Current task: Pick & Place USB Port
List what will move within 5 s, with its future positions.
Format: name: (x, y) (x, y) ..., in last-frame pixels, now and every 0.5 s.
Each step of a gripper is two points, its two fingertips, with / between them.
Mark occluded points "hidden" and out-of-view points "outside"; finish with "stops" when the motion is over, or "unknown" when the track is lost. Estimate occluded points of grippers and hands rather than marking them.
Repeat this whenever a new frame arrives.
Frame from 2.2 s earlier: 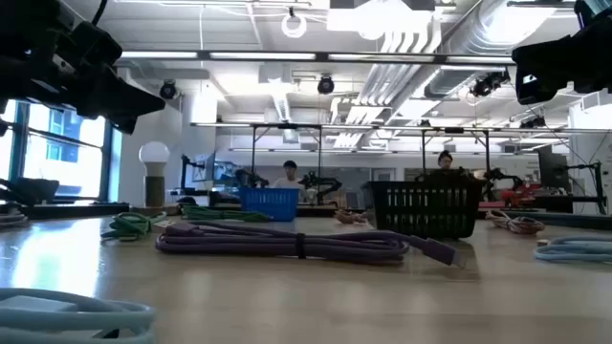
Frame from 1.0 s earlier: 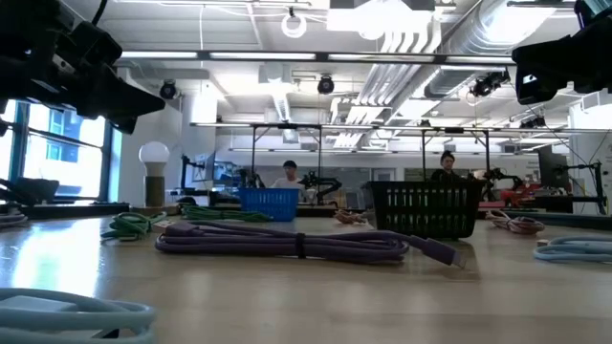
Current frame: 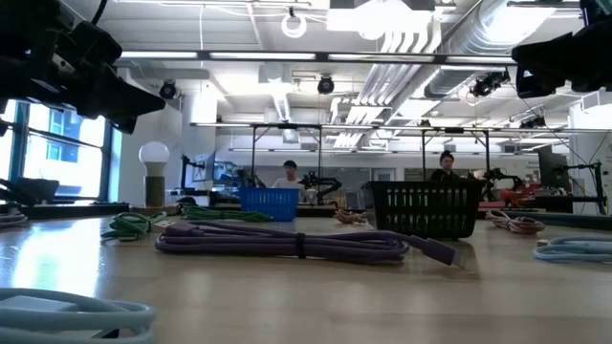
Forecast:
pink coiled USB cable: (515, 223) (515, 223) (515, 223) (515, 223) (515, 223) (515, 223) (515, 223) (515, 223) (515, 223) (514, 219) (509, 197)
robot's left gripper: (160, 109)/(160, 109) (163, 90)/(163, 90) (167, 74)/(165, 72) (175, 89)/(168, 73) (175, 88)/(168, 71) (173, 94)/(165, 77) (170, 94)/(160, 75) (166, 93)/(151, 72) (168, 95)/(156, 75) (170, 98)/(160, 80) (172, 94)/(162, 80)
robot's right gripper: (515, 53)/(515, 53) (511, 34)/(511, 34) (494, 14)/(490, 19) (486, 6)/(485, 20) (502, 72)/(513, 79) (500, 122)/(517, 124) (491, 153)/(508, 152) (501, 210)/(519, 209) (497, 227)/(515, 229) (500, 225)/(502, 225) (486, 194)/(486, 195)

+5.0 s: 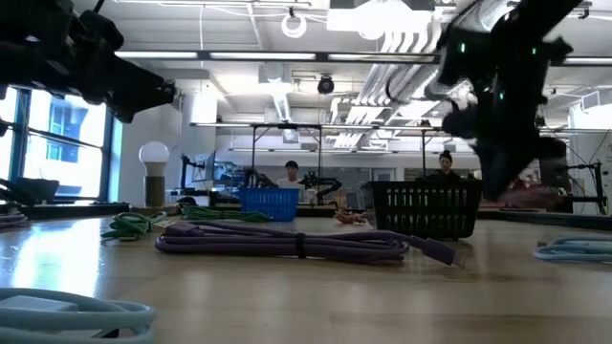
pink coiled USB cable: (509, 197) (403, 65) (346, 25) (330, 22) (322, 23) (317, 28) (275, 34) (159, 23) (36, 6) hidden hidden
robot's left gripper: (172, 94)/(162, 80) (173, 20)/(156, 0) outside (292, 1)/outside outside outside (280, 7)/(280, 6) (170, 13)/(170, 12) (8, 6)/(8, 4) outside outside
robot's right gripper: (486, 194)/(486, 195) (379, 36)/(380, 37) (328, 2)/(328, 3) outside (314, 6)/(314, 7) (315, 12)/(315, 20) outside/(340, 3) outside/(345, 12) (344, 4)/(345, 13) outside/(342, 0) outside

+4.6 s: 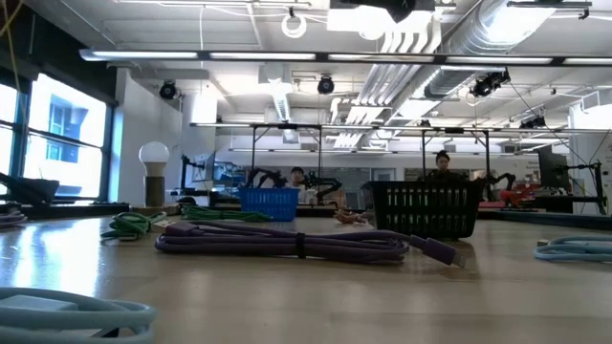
robot's left gripper: outside outside outside outside outside outside (186, 72)/(183, 75) (202, 136)/(199, 140) (187, 164)/(185, 164) (213, 176)/(209, 176) (205, 201)/(199, 202)
robot's right gripper: outside outside outside outside outside outside (361, 4)/(355, 15) (360, 17)/(355, 26) (367, 28)/(362, 37) (373, 40)/(368, 48) (374, 41)/(370, 50)

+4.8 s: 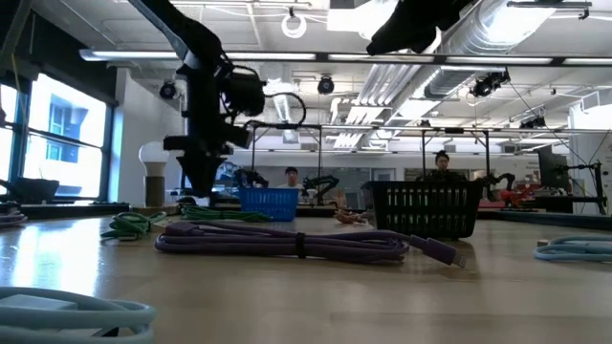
green coiled USB cable: (225, 214) (224, 214) (223, 214) (215, 214) (201, 213) (216, 121) (257, 6) (286, 2) (304, 1) (318, 2) (331, 3)
robot's left gripper: (206, 194)/(201, 196) (209, 202)/(204, 204) (209, 203)/(205, 204) (203, 218)/(200, 220) (189, 216)/(189, 216) (191, 150)/(191, 150) outside outside outside outside outside
robot's right gripper: (374, 42)/(370, 50) (374, 41)/(370, 50) (374, 41)/(370, 50) (374, 41)/(370, 50) (374, 41)/(370, 50) (370, 41)/(367, 49) outside outside outside outside outside

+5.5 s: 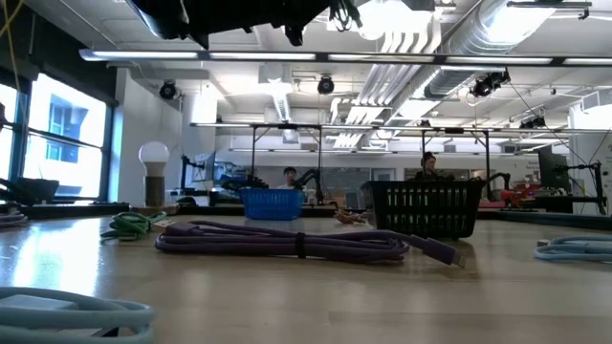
green coiled USB cable: (341, 7) (377, 14) (421, 3) (406, 86) (405, 153) (411, 179) (419, 199) (419, 207) stops
robot's left gripper: outside (342, 9)/outside (329, 14)/outside (319, 25)/(311, 9) (304, 7)/outside (304, 4)/outside (299, 13)/outside (289, 42)/(273, 26) (277, 58)/(261, 41) (259, 76)/(244, 58) (276, 58)/(261, 38)
robot's right gripper: outside outside outside (375, 90)/(375, 91) (392, 154)/(392, 154) (403, 177)/(404, 177) (396, 184)/(405, 187) (375, 104)/(380, 118) (477, 9)/(461, 38) (566, 29)/(541, 71) outside

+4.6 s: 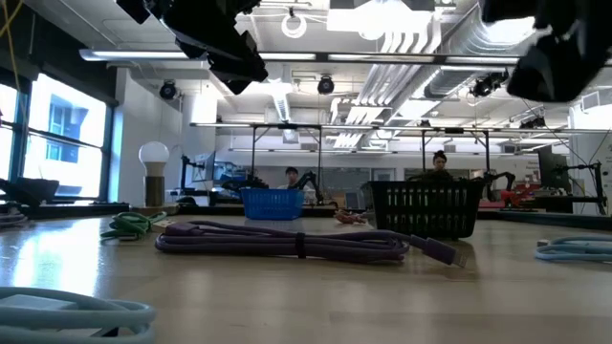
light blue coiled USB cable: (585, 249) (586, 248) (588, 245) (592, 237) (597, 230) (593, 230) (588, 231) (563, 200) (512, 126) (464, 57) (420, 4)
robot's left gripper: (261, 75)/(246, 56) (276, 57)/(261, 38) (274, 49)/(257, 28) (267, 60)/(250, 39) (251, 42)/(227, 16) (239, 32)/(212, 2) (239, 32)/(212, 2) (251, 49)/(229, 24) (261, 54)/(241, 33) outside outside
robot's right gripper: (589, 65)/(561, 102) outside outside outside outside outside outside (575, 207)/(575, 207) (506, 54)/(506, 54) outside outside

